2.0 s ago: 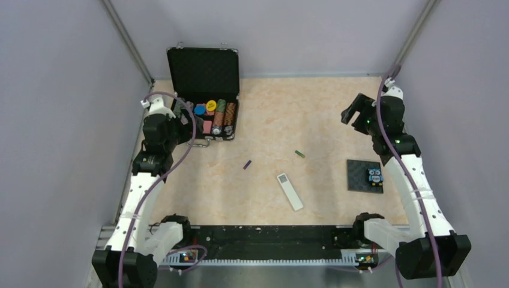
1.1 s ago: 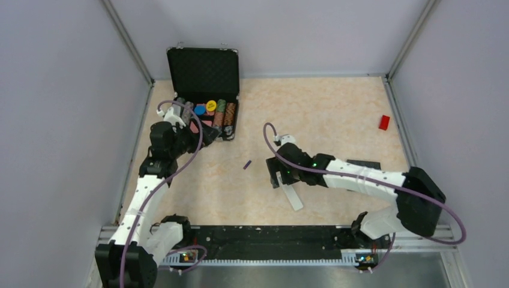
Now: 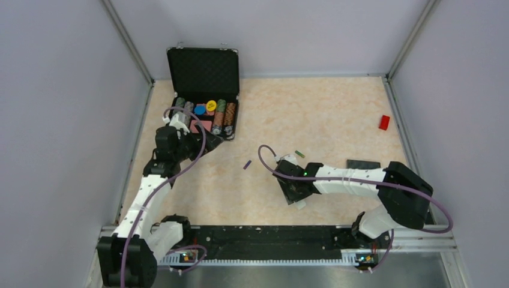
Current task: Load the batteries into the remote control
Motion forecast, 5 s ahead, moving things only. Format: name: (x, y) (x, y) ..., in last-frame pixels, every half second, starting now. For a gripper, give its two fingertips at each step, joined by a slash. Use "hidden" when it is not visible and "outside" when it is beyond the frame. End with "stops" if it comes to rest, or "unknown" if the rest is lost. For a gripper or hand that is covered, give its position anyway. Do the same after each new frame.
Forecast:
white remote control: (291, 191) (276, 174) (256, 158) (252, 160) (251, 154) (251, 125) (252, 119) (252, 120) (254, 124) (256, 128) (250, 127)
robot's left gripper: (208, 147)/(222, 139) (221, 150)/(230, 141) (239, 149)/(247, 145) (251, 151)/(255, 148) (251, 148)/(253, 146) (250, 114)/(251, 111) (251, 110)/(251, 107) (249, 111)/(249, 108) (250, 115)/(250, 111) (252, 117)/(252, 114) (247, 117)/(248, 114)
robot's right gripper: (290, 199)/(299, 195) (278, 186)/(285, 183) (255, 166)/(262, 163) (251, 169)/(257, 165) (246, 167)/(263, 159) (257, 132)/(271, 136) (257, 120)/(264, 126) (256, 121)/(261, 128) (259, 129)/(259, 131) (261, 132)/(262, 134) (260, 134)/(263, 142)

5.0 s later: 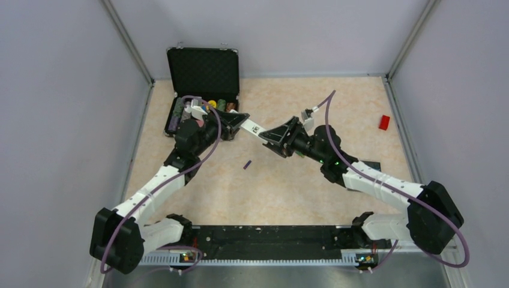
white remote control: (251, 126) (247, 129) (239, 134) (232, 139) (226, 143) (211, 149) (194, 154) (186, 157) (192, 156) (217, 151) (242, 147)
white battery cover: (265, 137) (260, 142) (260, 146) hidden (281, 172) stops
purple battery: (247, 165) (247, 165) (247, 165) (247, 165) (247, 165) (247, 165) (247, 165) hidden hidden hidden (279, 126)
robot's left gripper: (247, 117)/(248, 114) (244, 117)/(246, 116) (236, 125)/(240, 124) (228, 127)/(232, 125) (224, 132)/(228, 131) (200, 140)/(204, 137) (185, 145)/(189, 142) (177, 149)/(181, 146) (177, 151)/(181, 148) (186, 153)/(190, 150) (239, 139)/(242, 138)
robot's right gripper: (260, 134)/(263, 141) (258, 140)/(261, 145) (258, 146)/(258, 146) (274, 163)/(276, 165) (287, 166)/(300, 172) (259, 153)/(272, 154) (248, 162)/(260, 165) (243, 164)/(251, 166) (247, 165)/(252, 166) (252, 165)/(252, 165) (279, 131)/(279, 131)

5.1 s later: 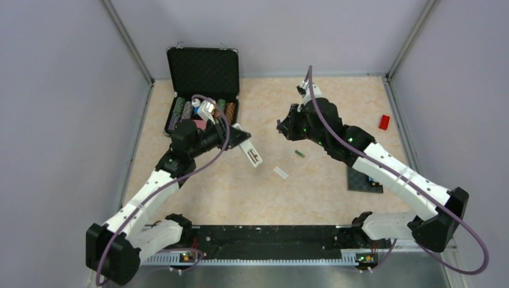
white remote control: (247, 146) (255, 138) (256, 133) (254, 129) (253, 127) (252, 127) (251, 127) (251, 127) (249, 126) (245, 127) (243, 129)
purple battery: (279, 126) (269, 132) (262, 135) (258, 134) (256, 134) (257, 135) (258, 137) (258, 137) (257, 139) hidden hidden
robot's left gripper: (247, 134)/(250, 133) (261, 126)/(262, 126) (259, 118)/(260, 118) (257, 116)/(258, 116) (256, 114)/(256, 113) (254, 114)/(254, 113) (254, 113)/(254, 112) (254, 113)/(254, 112) (251, 112)/(251, 112) (247, 112)/(247, 112) (246, 114)/(246, 114)
robot's right gripper: (279, 126)/(279, 126) (270, 133)/(270, 133) (256, 132)/(257, 132) (257, 132)/(257, 132) (256, 135)/(256, 135) (256, 137)/(257, 136) (256, 138)/(258, 137) (254, 141)/(261, 135) (261, 129)/(281, 124) (243, 135)/(260, 140) (241, 134)/(252, 140)

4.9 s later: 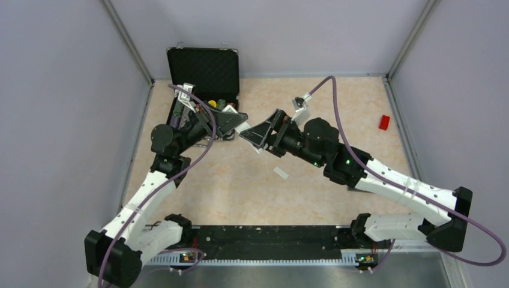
white remote control: (243, 129) (243, 129) (243, 129) (243, 126) (242, 125) (241, 127) (240, 131) (240, 133) (240, 136) (239, 142) (237, 157)
purple battery: hidden hidden hidden hidden hidden hidden (250, 144) (250, 146) (250, 148) (247, 154) (244, 169)
robot's left gripper: (246, 114)/(246, 114) (245, 114)/(245, 115) (244, 113)/(244, 113) (245, 109)/(243, 108) (244, 108)/(243, 107) (241, 111)/(240, 111) (242, 116)/(242, 115) (243, 118)/(243, 118) (242, 121)/(242, 120) (238, 128)/(239, 128) (236, 147)/(238, 146)
robot's right gripper: (241, 133)/(253, 140) (242, 136)/(249, 141) (243, 135)/(249, 140) (245, 131)/(249, 137) (244, 131)/(252, 140) (242, 129)/(253, 137) (241, 135)/(253, 139) (248, 143)/(255, 145) (249, 145)/(253, 146) (271, 143)/(282, 147) (297, 156)/(313, 155)

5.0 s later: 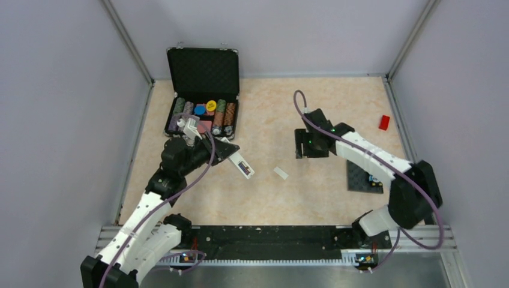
green battery: (300, 154) (300, 154) hidden hidden hidden (306, 166) (307, 167) (308, 167) (308, 167) (304, 165) (295, 158)
robot's right gripper: (297, 156)/(313, 155) (298, 150)/(306, 147) (298, 153)/(306, 151) (300, 151)/(300, 151) (305, 164)/(305, 164) (306, 168)/(307, 169) (305, 155)/(311, 161) (300, 158)/(308, 155) (307, 168)/(314, 159) (307, 167)/(312, 160) (306, 162)/(307, 161)

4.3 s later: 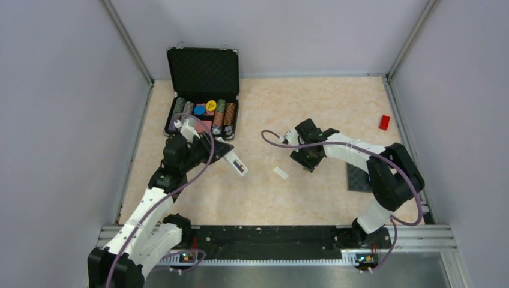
white remote control: (231, 157) (235, 156) (238, 156) (242, 155) (251, 161) (255, 166) (256, 167) (256, 167) (257, 164) (258, 156) (258, 149)
purple battery: (239, 167) (241, 167) (244, 167) (247, 166) (255, 172) (259, 176) (259, 177) (260, 178) (261, 175) (263, 166) (263, 159)
green battery: (308, 167) (298, 160) (288, 154) (277, 151) (267, 170) (264, 177) (263, 178) (264, 178) (265, 174) (266, 165) (266, 158)
robot's left gripper: (229, 147)/(232, 145) (228, 147)/(231, 145) (230, 147)/(232, 146) (242, 143)/(243, 142) (255, 150)/(256, 149) (259, 156)/(260, 154) (259, 157)/(260, 155) (259, 158)/(261, 156) (260, 158)/(261, 156) (261, 147)/(261, 144) (259, 137)/(259, 134)
robot's right gripper: (308, 168)/(313, 160) (307, 162)/(309, 160) (299, 162)/(300, 161) (277, 150)/(278, 150) (265, 166)/(265, 166) (263, 181)/(264, 180) (262, 178)/(263, 178) (263, 177)/(266, 176) (264, 176)/(268, 175) (270, 166)/(279, 165) (270, 156)/(276, 156)

